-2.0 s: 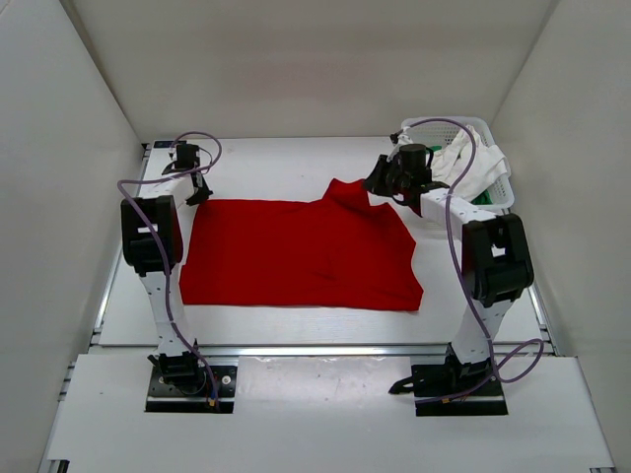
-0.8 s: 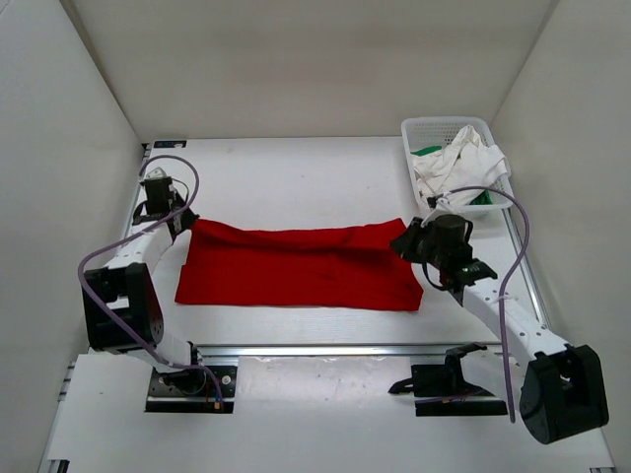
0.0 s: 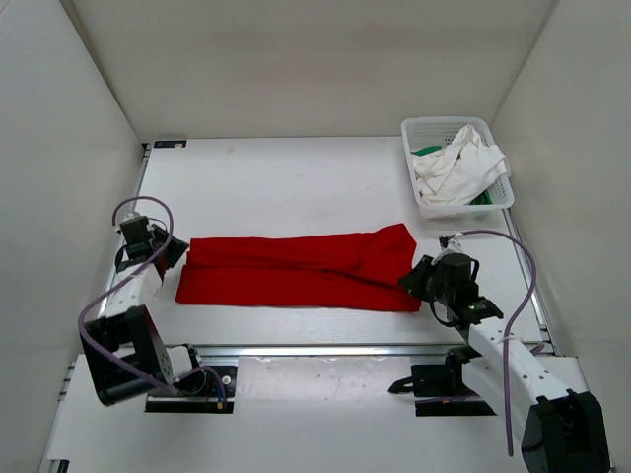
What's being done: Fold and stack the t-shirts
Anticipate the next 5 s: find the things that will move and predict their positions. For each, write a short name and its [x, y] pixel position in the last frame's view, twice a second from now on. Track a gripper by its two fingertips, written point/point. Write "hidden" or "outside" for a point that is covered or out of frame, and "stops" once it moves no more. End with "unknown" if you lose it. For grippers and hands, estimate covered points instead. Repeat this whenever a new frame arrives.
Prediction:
robot's left gripper: [182, 249]/[185, 244] [223, 228]/[226, 226] [233, 246]/[234, 245] [236, 252]/[236, 252] [234, 243]/[235, 242] [252, 246]/[253, 245] [257, 255]/[259, 254] [266, 255]/[268, 254] [265, 252]/[267, 251] [226, 236]/[228, 235] [209, 241]/[210, 240]
robot's right gripper: [399, 280]/[402, 281] [392, 271]/[394, 271] [359, 249]/[361, 249] [351, 270]/[353, 270] [339, 292]/[342, 292] [345, 286]/[356, 283] [346, 286]/[350, 285] [342, 290]/[344, 289] [327, 298]/[334, 296] [293, 249]/[294, 248] [231, 249]/[233, 247]

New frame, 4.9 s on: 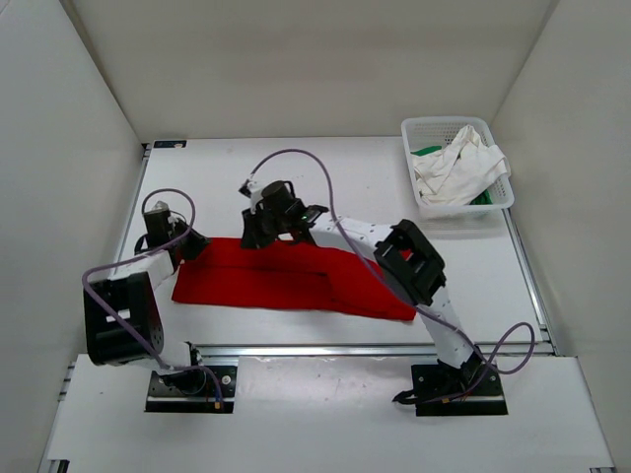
robot's right gripper: [241, 246]/[242, 245] [223, 246]/[229, 243] [224, 250]/[230, 247] [222, 254]/[229, 250] [221, 259]/[229, 254] [222, 263]/[226, 260] [219, 275]/[223, 272] [232, 253]/[237, 249] [230, 254]/[235, 250] [228, 256]/[235, 250] [225, 258]/[232, 253]

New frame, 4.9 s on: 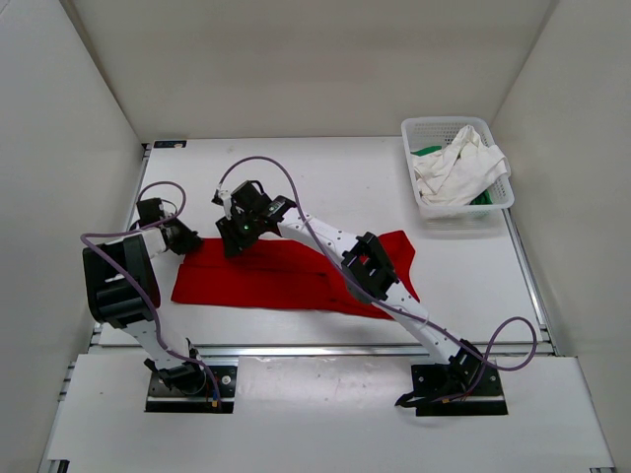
red t-shirt: [298, 275] [298, 275] [297, 275] [295, 276] [294, 277] [294, 277] [294, 272] [276, 246] [275, 237] [273, 232] [269, 229]
robot's left gripper: [200, 240]/[201, 240] [200, 240]/[200, 240] [200, 240]/[200, 240] [200, 240]/[200, 239] [199, 238]/[200, 237] [235, 237]/[235, 237] [219, 263]/[219, 262] [219, 223]/[221, 220] [252, 258]/[257, 256] [270, 262]/[275, 262] [283, 272]/[287, 272]
robot's right gripper: [226, 258]/[233, 252] [225, 260]/[231, 256] [227, 261]/[228, 260] [219, 286]/[221, 285] [227, 267]/[231, 264] [330, 228]/[332, 227] [367, 263]/[369, 264] [334, 197]/[336, 198] [332, 151]/[334, 151] [344, 205]/[347, 204] [352, 229]/[354, 229]

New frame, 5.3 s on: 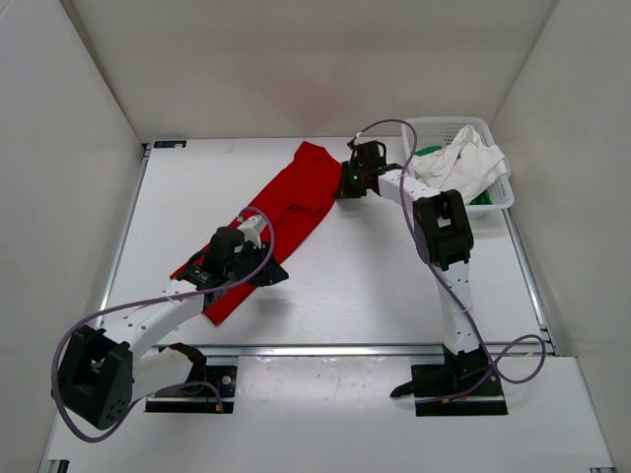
red t-shirt: [267, 227] [275, 228] [283, 229] [296, 231] [319, 232] [319, 232] [319, 245] [321, 231] [321, 215] stops
robot's left gripper: [284, 275]/[288, 275] [273, 257]/[278, 257] [261, 236]/[266, 235] [272, 252]/[277, 251] [270, 308]/[283, 310] [280, 310]/[291, 311] [287, 321]/[287, 321] [285, 278]/[285, 278] [282, 223]/[282, 223] [283, 218]/[286, 216] [295, 229]/[300, 228]
robot's right gripper: [336, 196]/[338, 196] [322, 229]/[332, 229] [270, 253]/[280, 253] [326, 246]/[329, 247] [354, 283]/[365, 285] [353, 314]/[360, 315] [352, 329]/[354, 329] [361, 274]/[362, 275] [359, 216]/[360, 217] [356, 213]/[359, 214] [340, 211]/[342, 211]

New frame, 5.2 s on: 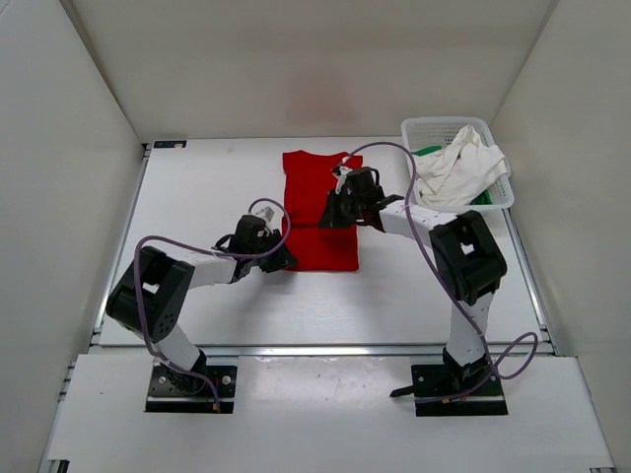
red t-shirt: [320, 212] [318, 215] [318, 216] [319, 217] [320, 233] [322, 249] [324, 253] [328, 232] [328, 223] [330, 222] [315, 216]
robot's left gripper: [294, 263]/[298, 261] [292, 270]/[296, 269] [280, 266]/[288, 264] [277, 276]/[288, 273] [285, 274]/[285, 274] [283, 291]/[283, 291] [280, 282]/[280, 282] [294, 196]/[294, 196] [283, 198]/[293, 194] [287, 229]/[301, 222] [304, 211]/[304, 211]
robot's right gripper: [318, 225]/[320, 225] [317, 209]/[319, 209] [341, 236]/[342, 236] [357, 266]/[362, 267] [353, 270]/[357, 271] [352, 293]/[353, 293] [355, 292]/[357, 292] [366, 197]/[367, 198] [360, 192]/[368, 194] [351, 218]/[361, 221] [350, 238]/[359, 239]

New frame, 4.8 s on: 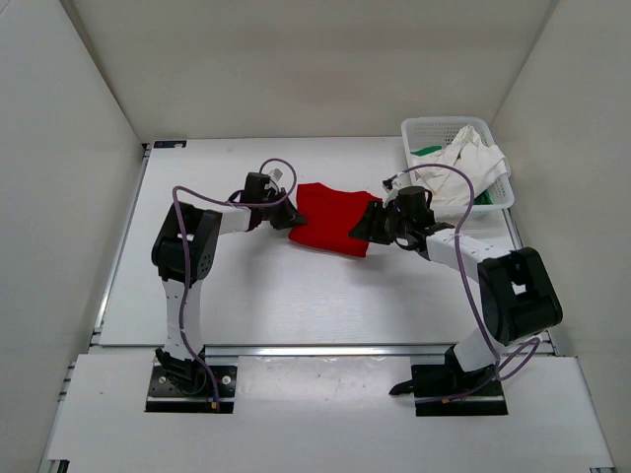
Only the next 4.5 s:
red t-shirt: [333, 220] [280, 208] [227, 196] [175, 184] [175, 173] stops
robot's left gripper: [306, 222]/[306, 222] [218, 192]/[218, 192] [169, 204]/[169, 204] [157, 204]/[157, 204] [168, 186]/[166, 180] [180, 207]/[172, 185] [257, 192]/[258, 191] [320, 274]/[326, 274] [320, 285]/[326, 286] [318, 283]/[324, 284]
robot's right gripper: [349, 234]/[359, 236] [346, 247]/[355, 248] [337, 276]/[346, 275] [335, 280]/[344, 280] [340, 283]/[350, 283] [341, 278]/[347, 277] [369, 212]/[371, 212] [453, 169]/[461, 174] [454, 145]/[463, 151] [450, 153]/[452, 154]

